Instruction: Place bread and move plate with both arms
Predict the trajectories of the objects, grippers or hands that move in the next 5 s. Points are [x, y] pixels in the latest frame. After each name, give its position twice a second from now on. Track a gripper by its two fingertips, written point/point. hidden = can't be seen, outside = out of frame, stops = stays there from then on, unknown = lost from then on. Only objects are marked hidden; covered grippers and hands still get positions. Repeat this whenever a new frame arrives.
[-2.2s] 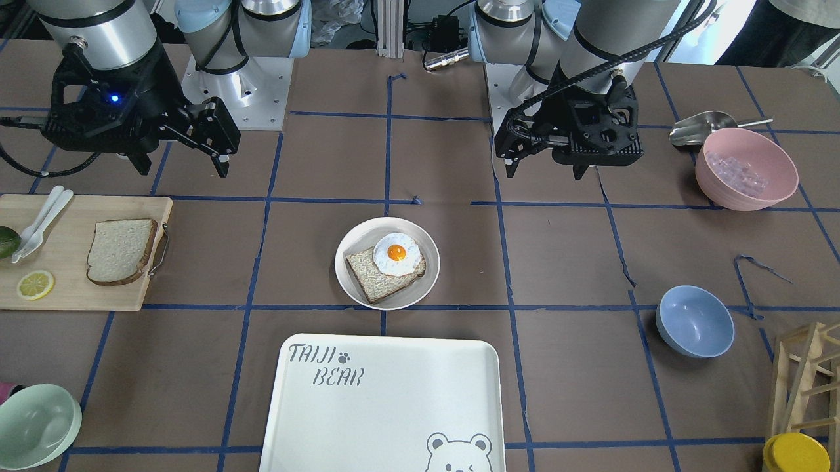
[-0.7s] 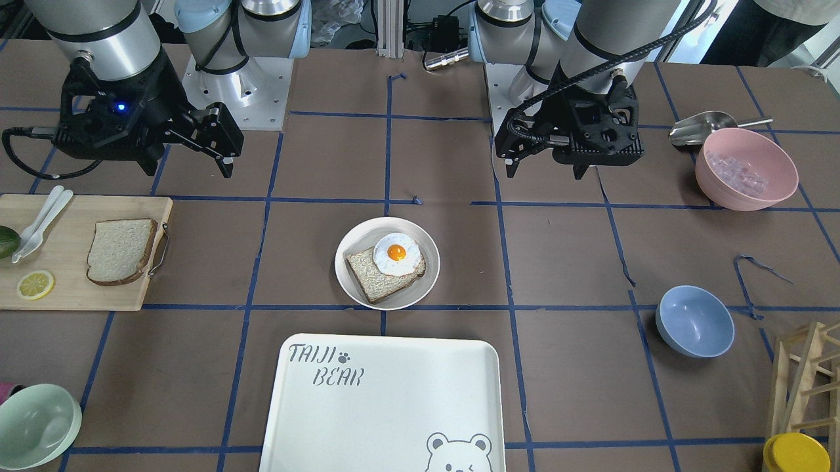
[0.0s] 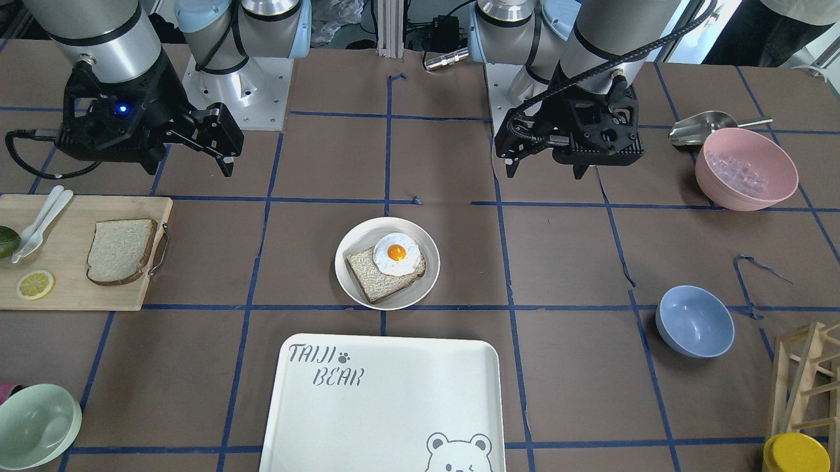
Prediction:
robot's right gripper: [226, 169]/[156, 166] [226, 169]/[157, 166] [201, 178]/[134, 173] [151, 204]/[93, 199] [164, 223]/[113, 218] [157, 234]/[109, 231] [152, 244]/[108, 241] [151, 245]/[111, 243] [152, 245]/[112, 243] [144, 245]/[120, 243] [139, 245]/[126, 244]

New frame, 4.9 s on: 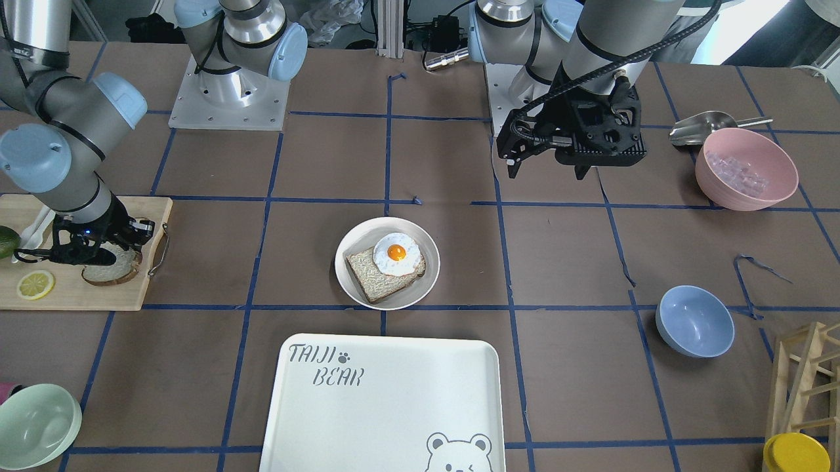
plain bread slice: [114, 254] [109, 256] [105, 258] [102, 260] [108, 263] [114, 266] [125, 268] [161, 266] [253, 251] [342, 238] [353, 245]
robot's right gripper: [139, 245]/[126, 244] [134, 245]/[130, 245] [127, 247]/[125, 247] [124, 245]/[123, 245] [120, 242]/[119, 242] [127, 240]/[126, 240] [129, 240]/[128, 240] [170, 239]/[168, 239] [284, 225]/[283, 224] [359, 216]/[358, 215] [383, 229]/[382, 229]

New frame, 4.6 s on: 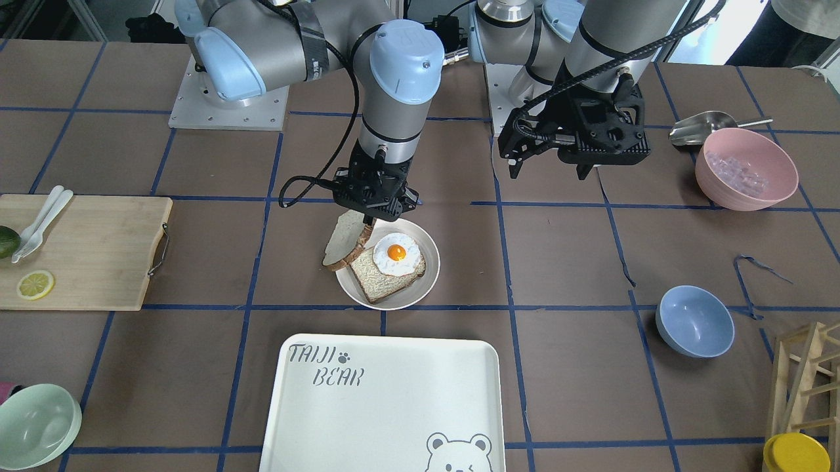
plain bread slice: [346, 240] [355, 247] [364, 254] [370, 256] [376, 256] [379, 256] stops
robot's left gripper: [576, 175]/[514, 174] [577, 175]/[515, 174] [577, 175]/[515, 174] [576, 175]/[514, 174] [576, 175]/[514, 174] [576, 175]/[514, 174] [575, 176]/[514, 175] [548, 192]/[491, 188] [497, 224]/[451, 219] [464, 250]/[426, 245] [449, 257]/[424, 254]
robot's right gripper: [370, 220]/[370, 220] [383, 231]/[382, 231] [384, 236]/[383, 236] [392, 234]/[391, 234] [393, 235]/[392, 235] [401, 241]/[393, 238] [396, 248]/[359, 238] [335, 244]/[274, 238] [257, 208]/[184, 209] [242, 170]/[168, 175] [243, 169]/[169, 174]

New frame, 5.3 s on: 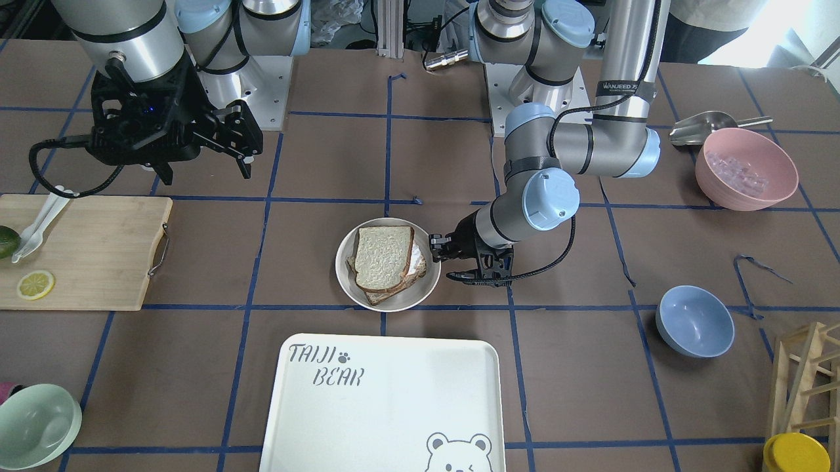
plain bread slice: [383, 257] [380, 278] [377, 301] [383, 345] [390, 389] [395, 422] stops
round white plate: [387, 265] [384, 288] [381, 311] [387, 353] [393, 395] [398, 427] stops
bread slice with egg topping: [386, 273] [382, 295] [378, 319] [384, 361] [390, 402] [395, 434] stops
fried egg: [398, 256] [395, 278] [393, 301] [399, 343] [405, 385] [409, 417] stops
robot's left gripper: [437, 258]/[433, 257] [435, 264]/[433, 264] [435, 300]/[433, 300] [448, 377]/[446, 377] [453, 411]/[452, 412] [451, 403]/[446, 405] [464, 382]/[431, 394] [479, 304]/[429, 314] [509, 215]/[456, 219] [549, 176]/[491, 178] [567, 159]/[506, 161]

